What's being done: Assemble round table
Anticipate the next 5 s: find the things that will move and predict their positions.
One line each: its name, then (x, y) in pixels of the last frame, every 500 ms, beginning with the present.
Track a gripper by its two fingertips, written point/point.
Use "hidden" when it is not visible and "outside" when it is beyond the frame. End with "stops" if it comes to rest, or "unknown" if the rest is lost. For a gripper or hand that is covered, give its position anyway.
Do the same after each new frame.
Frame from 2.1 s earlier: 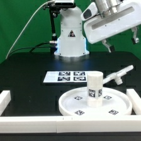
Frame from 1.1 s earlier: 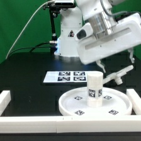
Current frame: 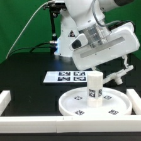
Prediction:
white cross-shaped table base: (116, 76) (116, 76) (116, 76) (116, 76) (116, 76) (116, 76) (114, 72) (112, 67) (111, 65) (103, 59) (103, 54)
gripper: (104, 76)/(124, 70) (107, 74)/(125, 68) (108, 74)/(126, 69) (105, 75)/(122, 71) (106, 77)/(123, 73) (109, 79)/(126, 75) (111, 79)/(124, 76) (107, 73)/(120, 70) (104, 68)/(118, 64) (96, 63)/(111, 59) (96, 57)/(112, 51)

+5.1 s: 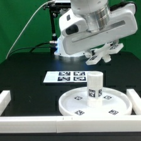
white cross-shaped table base: (104, 53) (93, 43) (95, 43) (92, 47) (90, 51) (92, 53) (94, 54) (96, 56) (96, 58) (96, 62) (95, 65)
gripper: (96, 57)/(112, 51) (84, 47)/(101, 42) (85, 48)/(102, 42) (80, 53)/(96, 48) (82, 56)/(96, 52) (85, 57)/(97, 54) (87, 57)/(97, 56) (90, 59)/(98, 58) (92, 61)/(99, 60) (92, 65)/(99, 63) (88, 68)/(95, 66)

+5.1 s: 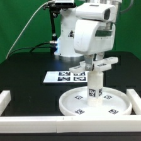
white cross-shaped table base: (94, 66) (96, 68) stops
gripper: (89, 69)/(96, 67) (93, 74)/(99, 71) (92, 74)/(100, 70) (91, 72)/(99, 67) (90, 71)/(99, 65) (93, 70)/(99, 67) (93, 70)/(99, 67) (88, 69)/(102, 68) (86, 68)/(103, 68) (85, 68)/(107, 67) (84, 61)/(109, 59)

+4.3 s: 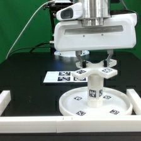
gripper: (86, 68)/(103, 67) (84, 65)/(109, 63) (84, 64)/(109, 62) (85, 65)/(111, 62) (87, 61)/(112, 59) (84, 62)/(110, 61) (82, 64)/(108, 63) (82, 65)/(108, 63) (82, 65)/(108, 64) (79, 66)/(103, 65) (85, 67)/(110, 66)

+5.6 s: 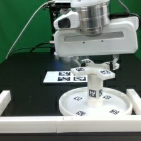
gripper: (85, 70)/(110, 69) (88, 71)/(105, 70) (89, 70)/(105, 71) (93, 69)/(102, 73) (93, 69)/(101, 74) (91, 63)/(103, 69) (90, 60)/(108, 63) (86, 62)/(111, 60) (83, 63)/(108, 59) (84, 65)/(107, 61) (84, 70)/(108, 65)

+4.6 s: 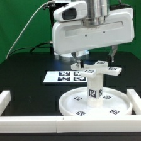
gripper: (83, 67)/(107, 62) (84, 71)/(108, 66) (85, 72)/(108, 67) (87, 73)/(107, 68) (88, 72)/(104, 69) (89, 72)/(105, 71) (91, 71)/(102, 72) (93, 71)/(99, 73) (91, 65)/(107, 66) (85, 65)/(108, 63) (82, 66)/(107, 62)

